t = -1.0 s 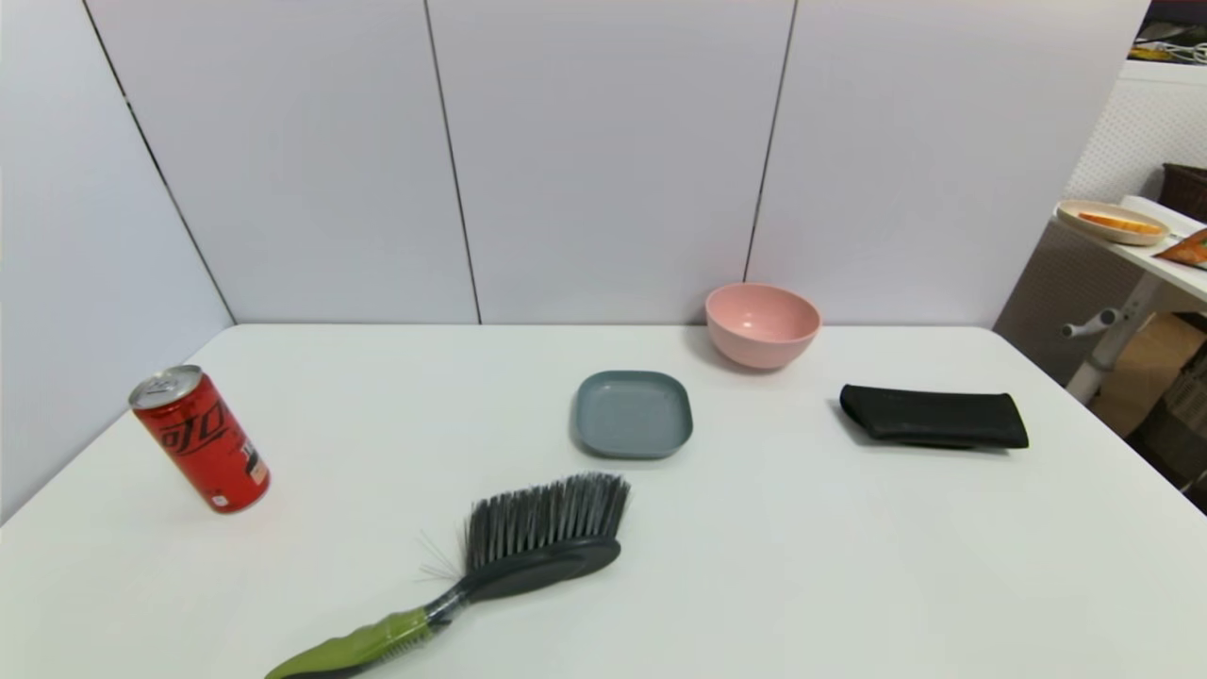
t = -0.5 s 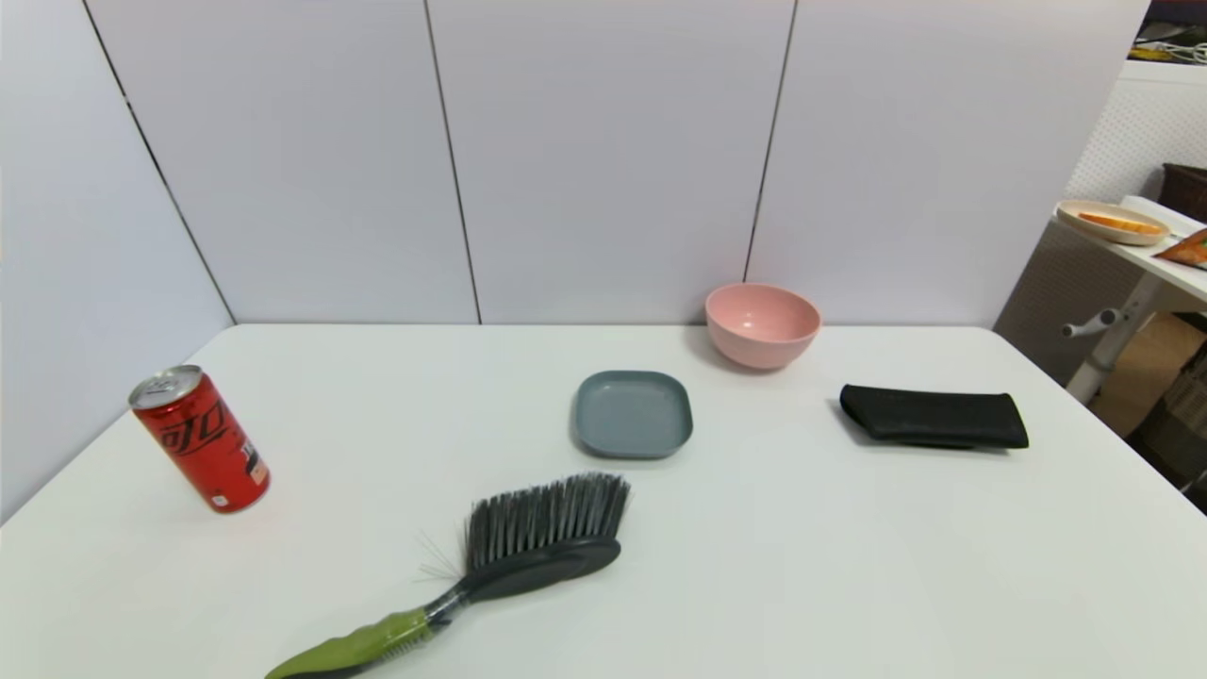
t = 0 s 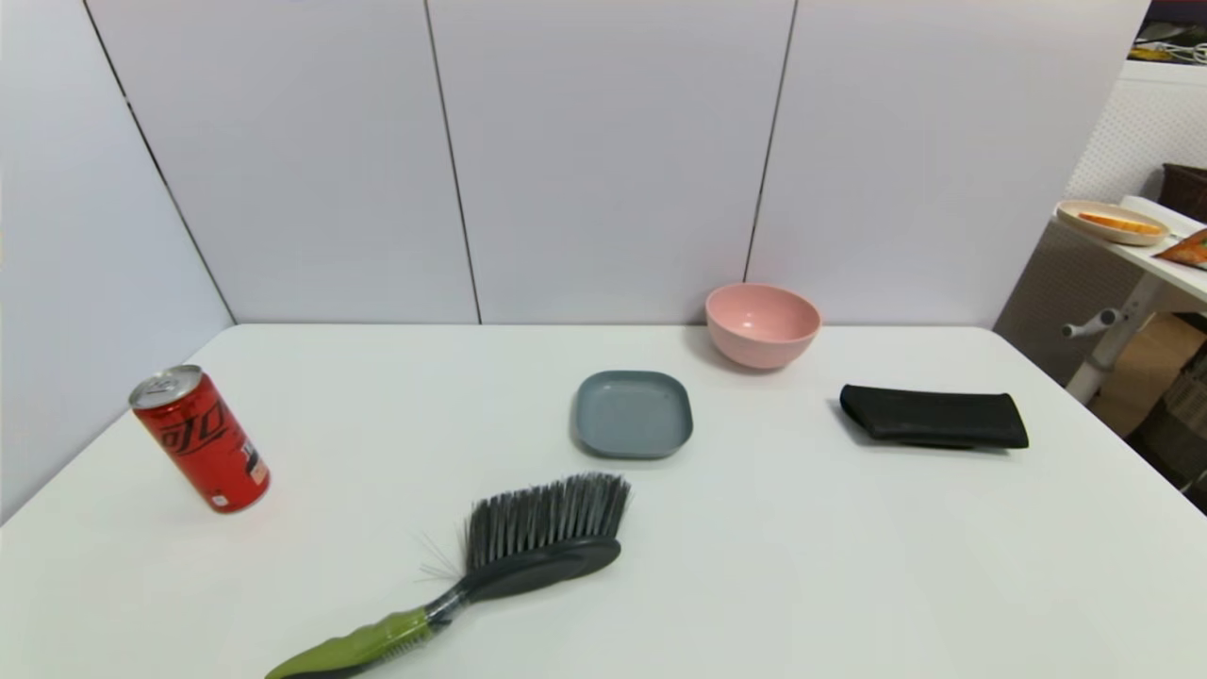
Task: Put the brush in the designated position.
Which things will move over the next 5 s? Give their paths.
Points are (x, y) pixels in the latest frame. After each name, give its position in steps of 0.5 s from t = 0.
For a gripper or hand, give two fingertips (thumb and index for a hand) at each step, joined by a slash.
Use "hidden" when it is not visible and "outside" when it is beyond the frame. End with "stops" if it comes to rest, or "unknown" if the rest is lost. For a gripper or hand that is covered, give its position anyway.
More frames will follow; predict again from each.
green-handled brush: (485, 570) (485, 570) (485, 570) (485, 570) (485, 570) (485, 570) (485, 563) (489, 538) (519, 453) (593, 383) (687, 382)
robot's left gripper: outside (71, 501)/(205, 557) (371, 453)/(440, 556) (437, 475)/(496, 567) (431, 526)/(484, 620) (436, 537)/(486, 632) (454, 560)/(479, 608) (470, 567)/(478, 582) (493, 477)/(502, 490) (573, 409)/(585, 421) (664, 410)/(680, 417)

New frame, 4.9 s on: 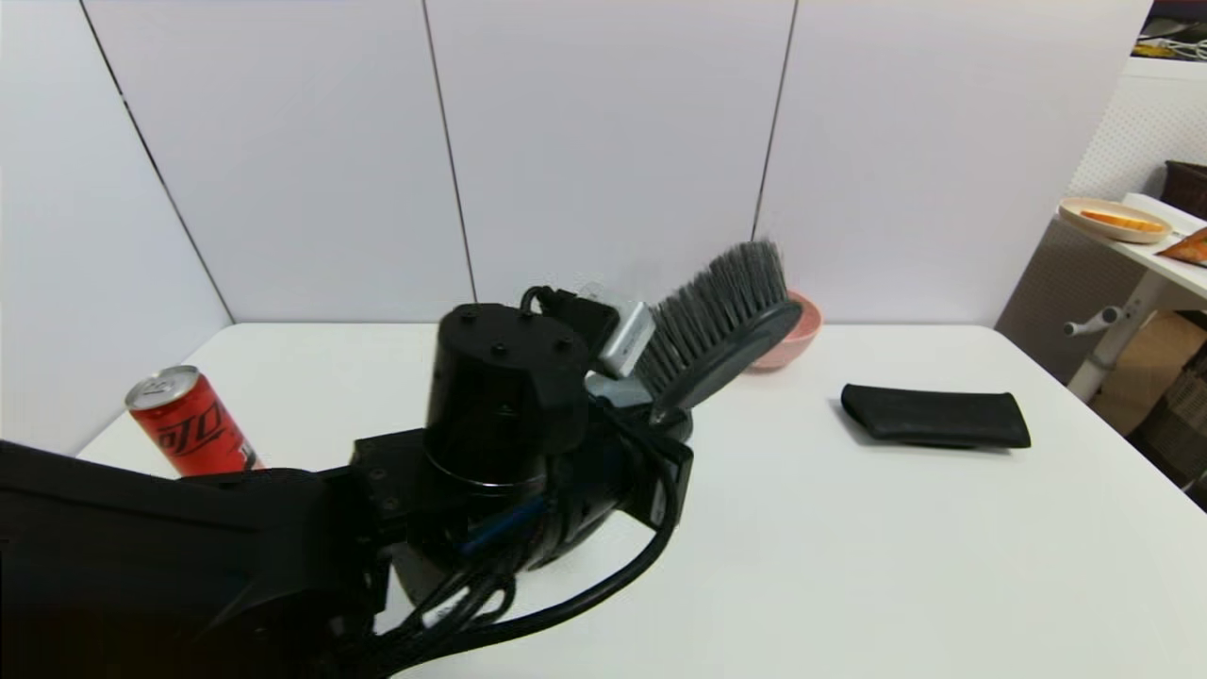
green-handled brush: (675, 383) (754, 378) (743, 413) (737, 446) stops
slim orange item: (1120, 223) (1120, 223) (1120, 223) (1120, 223) (1120, 223) (1120, 223) (1120, 223) (1120, 223) (1120, 223) (1122, 222) (1150, 206)
human hand: outside outside outside outside outside outside outside outside outside (1128, 224)/(1107, 212) (1157, 209)/(1142, 202)
robot's left gripper: (654, 412)/(670, 420) (729, 399)/(745, 402) (742, 414)/(756, 414) (730, 443)/(744, 443) (724, 453)/(741, 453) (703, 444)/(764, 447) (685, 396)/(770, 413) (548, 328)/(643, 373) (210, 395)/(318, 454) outside/(121, 636) outside

